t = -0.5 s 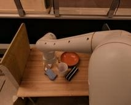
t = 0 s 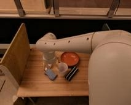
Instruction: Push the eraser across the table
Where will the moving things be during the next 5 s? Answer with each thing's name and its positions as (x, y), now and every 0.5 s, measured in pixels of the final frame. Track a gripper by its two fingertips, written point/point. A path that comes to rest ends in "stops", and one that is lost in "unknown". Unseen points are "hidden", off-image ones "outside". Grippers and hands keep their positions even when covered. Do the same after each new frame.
robot's right gripper: (45, 70)/(58, 69) (45, 70)/(58, 69) (45, 70)/(58, 69) (46, 70)/(57, 69) (51, 69)/(53, 69) (60, 64)/(61, 64) (63, 64)/(64, 64) (71, 67)/(72, 67) (76, 71)/(77, 71) (74, 72)/(75, 72) (71, 70)/(72, 70)

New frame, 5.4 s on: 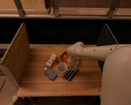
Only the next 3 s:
black eraser with white stripes: (72, 74) (72, 74) (72, 74) (72, 74) (79, 78) (84, 80) (85, 80)
robot's right gripper: (71, 70)/(71, 70) (70, 70)/(71, 70) (71, 72)/(72, 72) (70, 73)/(71, 74) (76, 76)/(77, 76) (85, 78)/(86, 78) (79, 68)/(80, 69)

